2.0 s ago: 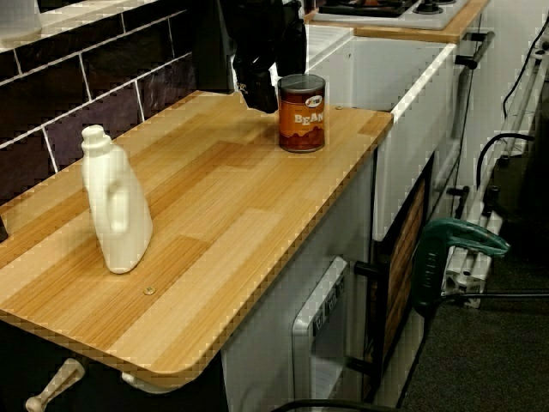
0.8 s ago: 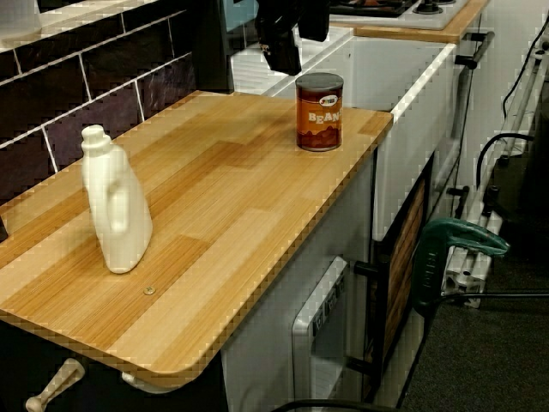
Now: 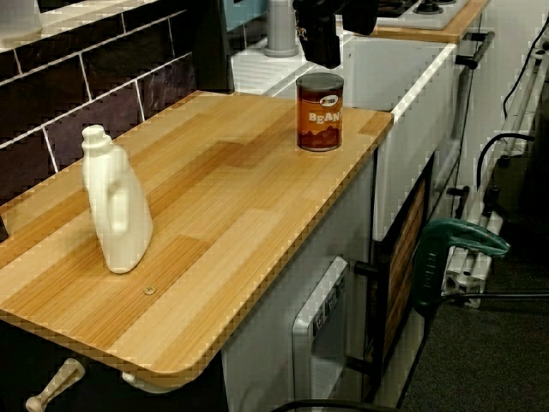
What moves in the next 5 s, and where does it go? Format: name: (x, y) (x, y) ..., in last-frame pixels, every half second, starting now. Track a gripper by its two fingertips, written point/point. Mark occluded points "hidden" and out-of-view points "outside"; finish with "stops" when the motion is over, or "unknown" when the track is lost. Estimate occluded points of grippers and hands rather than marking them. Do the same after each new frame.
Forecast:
orange beans can: (319, 112) (318, 111) (311, 109) (304, 107) (289, 106) (272, 105) (255, 105) (248, 105) stops
black robot gripper: (327, 65)/(359, 33) (329, 99)/(359, 68) (320, 112)/(350, 84) (311, 126)/(340, 99) (305, 118)/(332, 90) (299, 105)/(325, 75) (292, 91)/(318, 60) (294, 76)/(320, 47) (301, 61)/(328, 35) (282, 78)/(309, 50) (263, 95)/(290, 65)

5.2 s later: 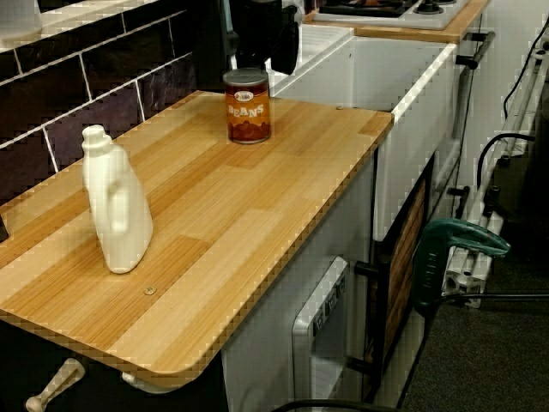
orange beans can: (248, 106) (246, 126) (246, 145) (251, 161) (258, 175) stops
black robot gripper: (255, 101)/(282, 71) (246, 112)/(274, 78) (239, 123)/(268, 87) (237, 132)/(267, 96) (235, 139)/(265, 104) (230, 114)/(260, 77) (224, 88)/(254, 50) (219, 92)/(255, 52) (214, 116)/(259, 74) (196, 119)/(247, 81) (177, 121)/(235, 88)

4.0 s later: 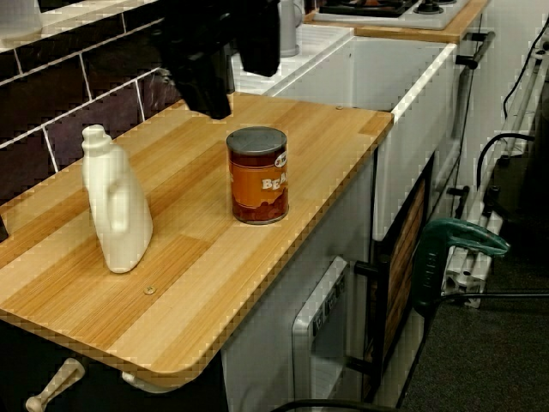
white plastic milk jug: (117, 201) (117, 201) (117, 201) (117, 201) (117, 201) (117, 201) (117, 201) (117, 201) (117, 201) (126, 199) (136, 197)
black robot gripper: (214, 116)/(259, 74) (196, 119)/(247, 81) (177, 121)/(235, 88) (159, 124)/(224, 96) (124, 118)/(195, 95) (93, 125)/(168, 101) (63, 131)/(141, 107) (58, 151)/(137, 127) (71, 181)/(149, 156) (88, 186)/(154, 164) (104, 191)/(159, 172)

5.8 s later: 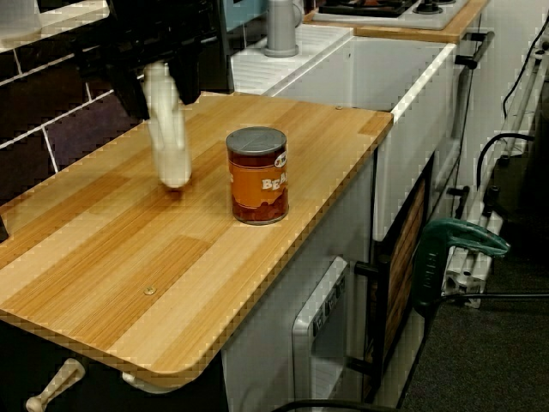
white plastic milk jug: (167, 126) (198, 100) (229, 75) (257, 56) (277, 66) (285, 75) (284, 80) stops
black robot gripper: (140, 118)/(190, 103) (173, 92)/(219, 78) (205, 66)/(249, 54) (236, 48)/(277, 36) (259, 58)/(297, 47) (268, 66)/(306, 57) (269, 71)/(308, 62) (267, 74)/(314, 63) (258, 75)/(308, 63) (248, 76)/(299, 62) (243, 83)/(294, 66)

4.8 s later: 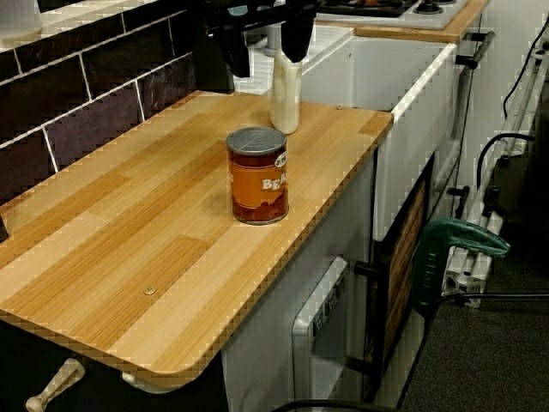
orange beans can: (258, 175) (258, 175) (258, 175) (258, 175) (258, 175) (258, 175) (258, 175) (256, 175) (246, 173) (225, 168) (206, 155)
black robot gripper: (242, 76)/(294, 61) (244, 92)/(293, 74) (246, 108)/(291, 86) (248, 123)/(289, 99) (254, 136)/(294, 109) (262, 147)/(299, 119) (269, 159)/(305, 129) (268, 179)/(303, 146) (257, 189)/(291, 155) (233, 182)/(265, 149) (212, 166)/(244, 135)

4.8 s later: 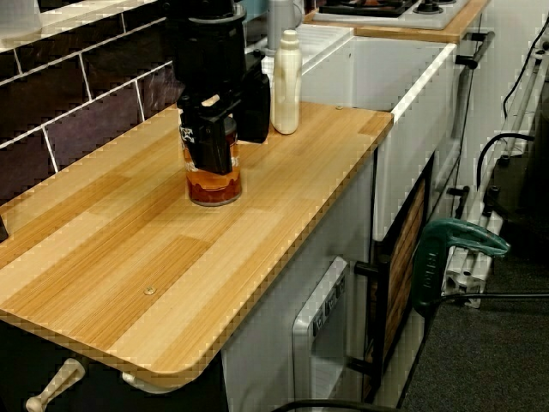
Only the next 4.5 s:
orange beans can: (211, 160) (199, 148) (189, 142) (184, 142) (180, 142) (178, 142) (178, 142) (178, 141) (183, 138) (187, 135)
black robot gripper: (218, 173)/(250, 141) (204, 157)/(235, 127) (188, 144)/(219, 115) (168, 136)/(202, 106) (149, 127)/(185, 96) (129, 137)/(168, 105) (109, 159)/(152, 127) (96, 178)/(142, 147) (112, 187)/(151, 155) (127, 196)/(161, 163)

